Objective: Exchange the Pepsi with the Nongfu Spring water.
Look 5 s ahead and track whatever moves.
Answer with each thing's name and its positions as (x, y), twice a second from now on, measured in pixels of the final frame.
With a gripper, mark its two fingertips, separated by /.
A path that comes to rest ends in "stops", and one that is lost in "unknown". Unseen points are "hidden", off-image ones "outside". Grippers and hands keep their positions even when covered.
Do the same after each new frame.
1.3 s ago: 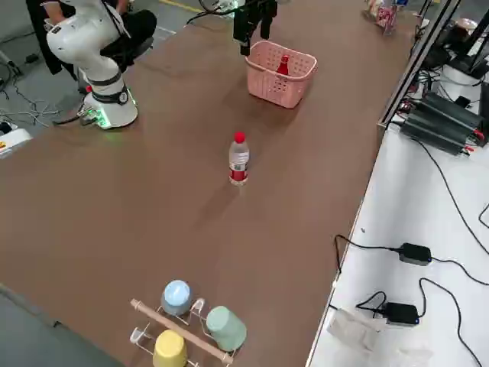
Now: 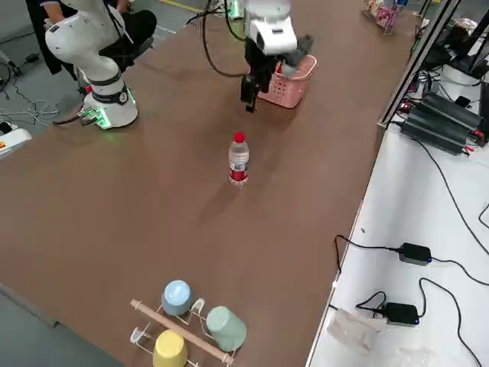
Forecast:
clear water bottle with red cap: (239, 160) (239, 160) (239, 160) (239, 160) (239, 160) (239, 160) (239, 160) (239, 160) (239, 159) (240, 158) (254, 130)
red soda bottle: (281, 76) (281, 76) (281, 76) (281, 76) (281, 76) (281, 76) (281, 76) (281, 76) (286, 64) (296, 34) (337, 1)
left gripper: (251, 112)/(264, 92) (247, 128)/(257, 111) (243, 145)/(250, 129) (238, 151)/(244, 137) (235, 151)/(241, 138) (235, 151)/(241, 138) (235, 150)/(240, 138) (235, 148)/(240, 138) (235, 147)/(240, 138) (237, 144)/(241, 136) (254, 112)/(259, 104)
right gripper: outside outside (283, 56)/(289, 47) (287, 57)/(291, 49) (288, 61)/(293, 52) (286, 65)/(291, 57) (285, 64)/(289, 57) (284, 63)/(288, 58) (289, 48)/(293, 43) (304, 11)/(307, 6) outside

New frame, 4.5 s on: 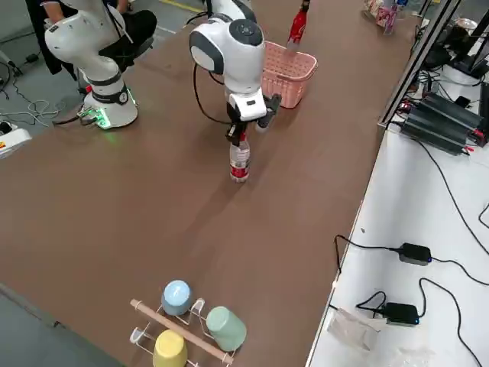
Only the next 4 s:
clear water bottle with red cap: (240, 158) (254, 130) (277, 64) (281, 62) (286, 60) (285, 65) (280, 74) stops
red soda bottle: (296, 34) (337, 1) (348, 3) (341, 12) (334, 22) (329, 28) stops
left gripper: (237, 144)/(241, 136) (254, 112)/(259, 104) (277, 42)/(282, 34) (282, 41)/(286, 33) (287, 39)/(291, 33) (286, 47)/(290, 41) (280, 60)/(284, 54) stops
right gripper: (304, 11)/(307, 6) outside outside outside outside (336, 12)/(338, 7) (336, 12)/(338, 8) outside outside

